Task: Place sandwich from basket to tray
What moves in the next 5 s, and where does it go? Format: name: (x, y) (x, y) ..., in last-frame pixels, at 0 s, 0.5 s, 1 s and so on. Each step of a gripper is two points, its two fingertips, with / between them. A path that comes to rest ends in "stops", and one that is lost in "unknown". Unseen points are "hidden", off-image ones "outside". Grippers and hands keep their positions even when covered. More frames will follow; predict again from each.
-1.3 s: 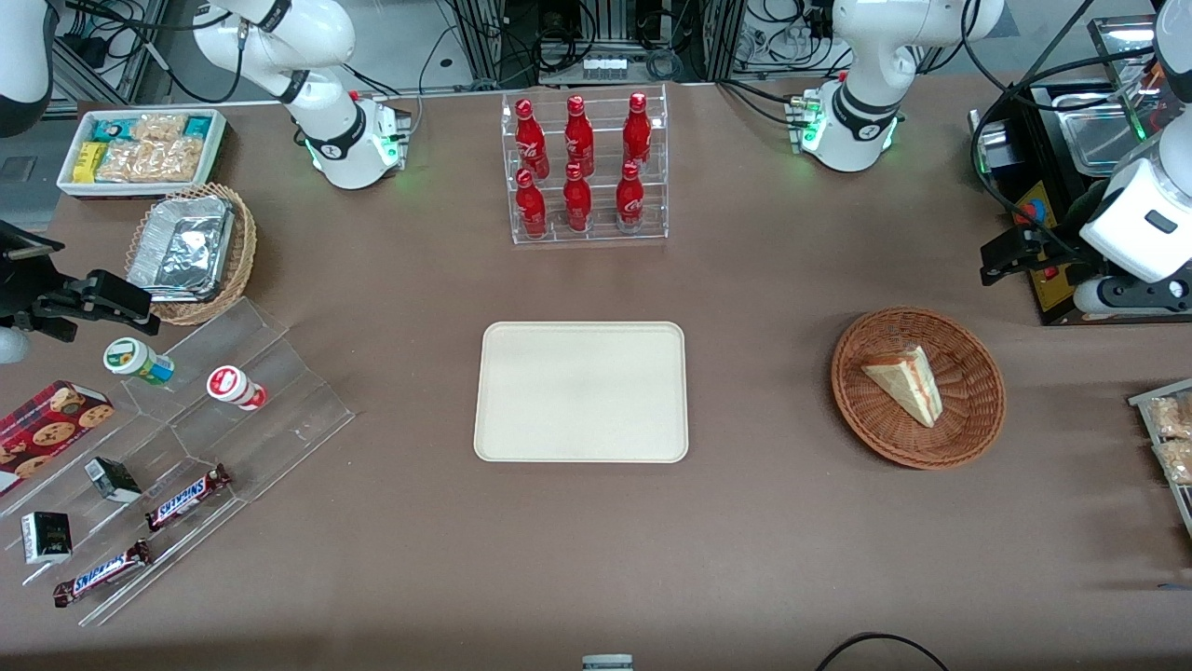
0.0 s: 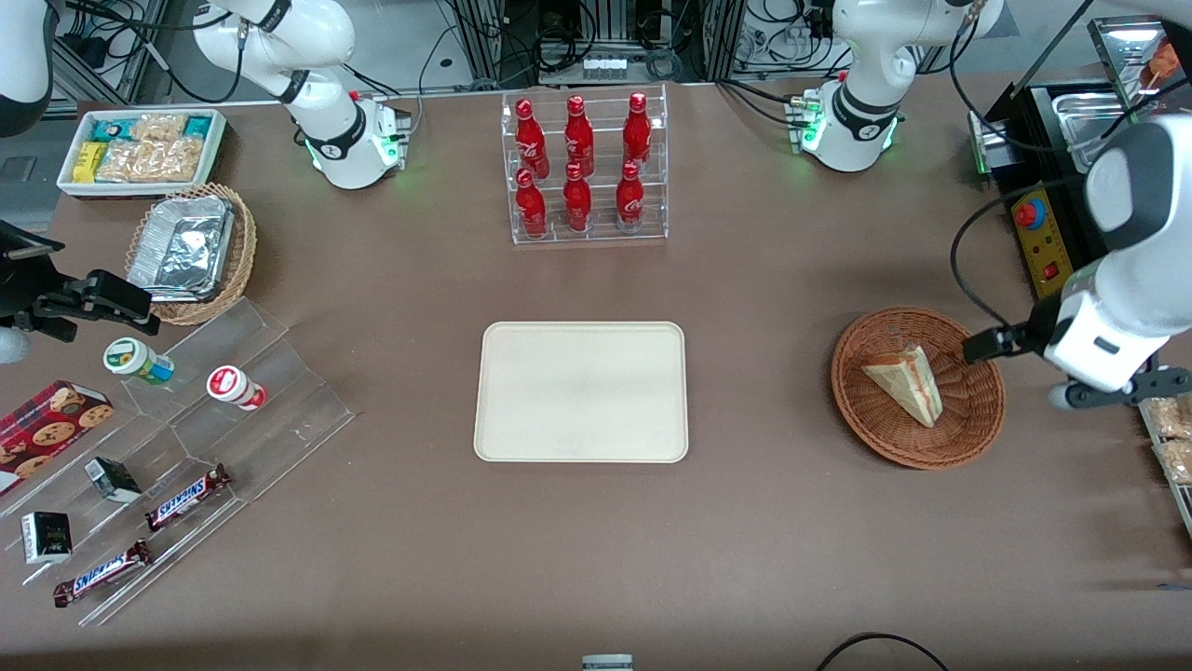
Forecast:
triangular sandwich: (907, 382) (907, 382) (907, 382) (897, 381) (873, 377) (848, 374) (756, 381) (668, 391) (640, 393) stops
gripper: (969, 357)/(1034, 346) (928, 392)/(975, 364) (905, 391)/(942, 359) (896, 388)/(928, 360) (898, 381)/(913, 369) (863, 368)/(880, 359) (749, 366)/(767, 363) (673, 374)/(690, 375) (637, 379)/(652, 380) (630, 383)/(649, 383) (611, 388)/(660, 389)

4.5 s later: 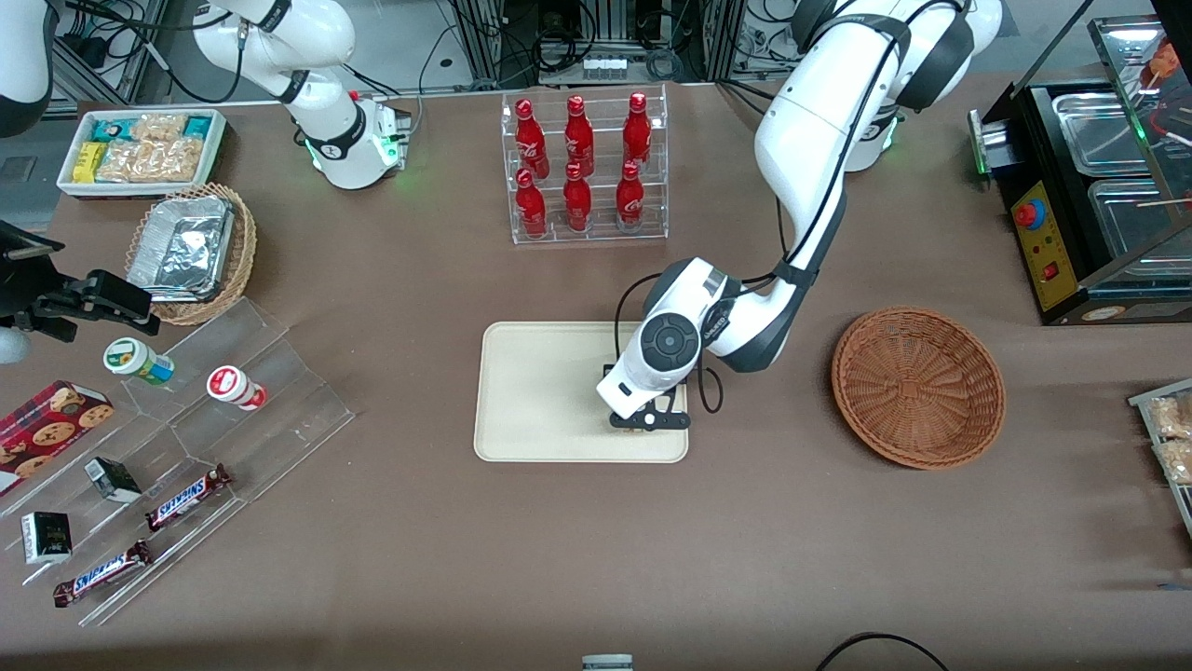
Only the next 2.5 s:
gripper: (630, 383)/(649, 383) (612, 387)/(659, 388) (677, 405)/(734, 397) (807, 380)/(870, 367) (854, 348)/(924, 345) (925, 303)/(999, 305)

